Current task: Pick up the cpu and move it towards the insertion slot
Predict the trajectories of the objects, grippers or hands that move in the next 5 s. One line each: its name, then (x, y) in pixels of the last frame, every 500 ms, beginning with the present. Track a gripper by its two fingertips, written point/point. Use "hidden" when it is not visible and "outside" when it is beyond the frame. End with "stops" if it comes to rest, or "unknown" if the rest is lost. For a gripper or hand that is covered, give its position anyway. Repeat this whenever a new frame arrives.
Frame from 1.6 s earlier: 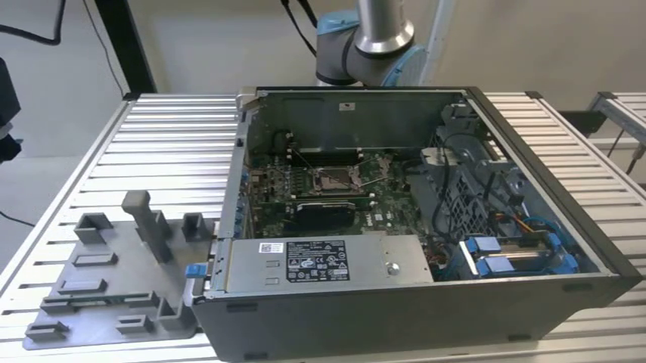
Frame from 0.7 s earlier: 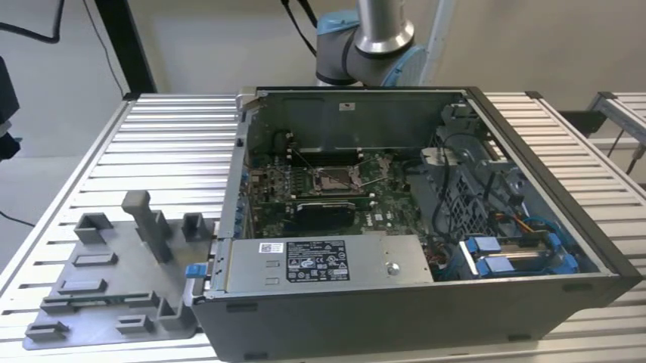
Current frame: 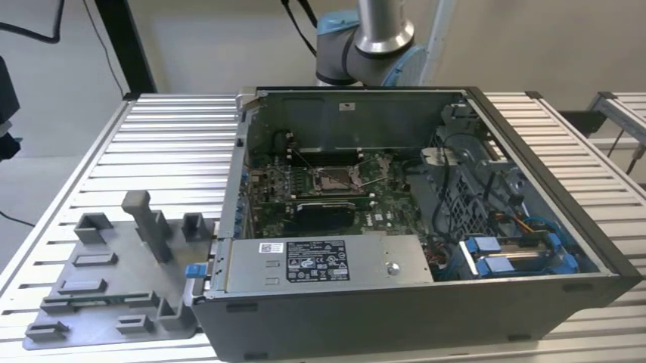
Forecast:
square CPU chip: hidden hidden (3, 155) (10, 155) (17, 155) (26, 155) (38, 155) (49, 154) (60, 154) (67, 154) (76, 154)
gripper: outside outside (10, 153)/(10, 153) (21, 153)/(21, 153) (34, 153)/(34, 153) (46, 152)/(46, 152) (58, 152)/(58, 152) (70, 152)/(70, 152) (79, 152)/(79, 152) (85, 152)/(85, 152) (95, 152)/(95, 152)

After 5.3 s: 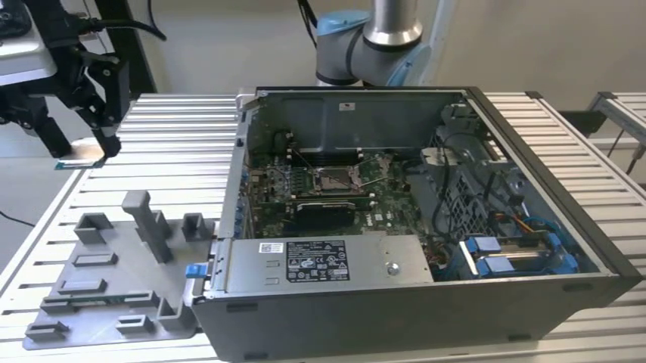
square CPU chip: (82, 153) (90, 153) (98, 153) (106, 152) (113, 152) (119, 152) (126, 152) (133, 152) (143, 152) (155, 151) (167, 151)
gripper: (100, 152)/(100, 152) (108, 151)/(108, 151) (114, 151)/(114, 151) (121, 151)/(121, 151) (127, 151)/(127, 151) (133, 151)/(133, 151) (137, 151)/(137, 151) (148, 150)/(148, 150) (159, 150)/(159, 150) (169, 150)/(169, 150) (180, 149)/(180, 149)

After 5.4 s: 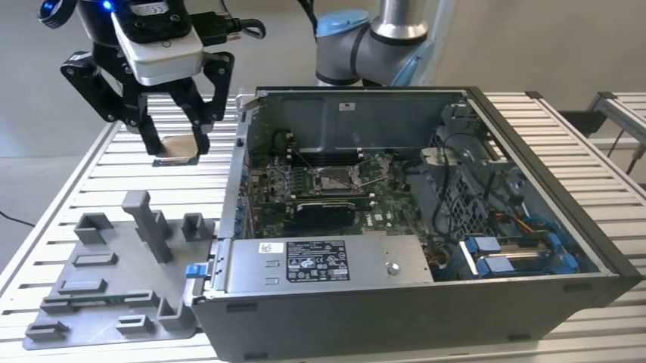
square CPU chip: (177, 150) (190, 150) (204, 149) (219, 148) (235, 148) (249, 147) (265, 147) (281, 147) (296, 146) (310, 146) (326, 146)
gripper: (189, 149)/(189, 149) (201, 149)/(201, 149) (215, 148)/(215, 148) (229, 148)/(229, 148) (245, 148)/(245, 148) (261, 147)/(261, 147) (275, 147)/(275, 147) (289, 146)/(289, 146) (305, 146)/(305, 146) (315, 146)/(315, 146) (330, 145)/(330, 145)

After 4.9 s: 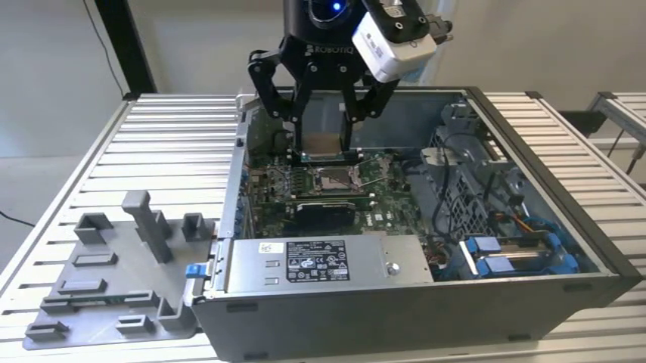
square CPU chip: (322, 146) (339, 145) (352, 144) (356, 144) (357, 142) (356, 138) (355, 133) (353, 128) (351, 122) (349, 115) (348, 107)
gripper: (327, 145)/(327, 145) (344, 145)/(344, 145) (358, 144)/(358, 144) (362, 143)/(362, 143) (363, 143)/(363, 143) (363, 143)/(363, 143) (362, 139)/(362, 139) (359, 131)/(359, 131) (356, 121)/(356, 121) (355, 114)/(355, 114) (353, 109)/(353, 109)

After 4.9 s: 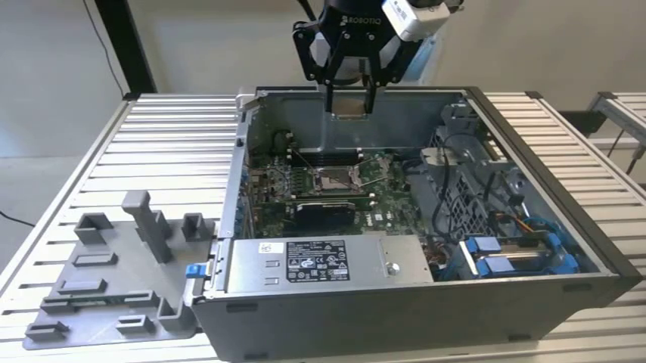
square CPU chip: (348, 108) (348, 103) (347, 98) (347, 93) (347, 89) (347, 85) (348, 81) (348, 79) stops
gripper: (353, 110)/(353, 110) (352, 105)/(352, 105) (352, 100)/(352, 100) (352, 95)/(352, 95) (352, 91)/(352, 91) (352, 87)/(352, 87) (352, 83)/(352, 83) (353, 80)/(353, 80) stops

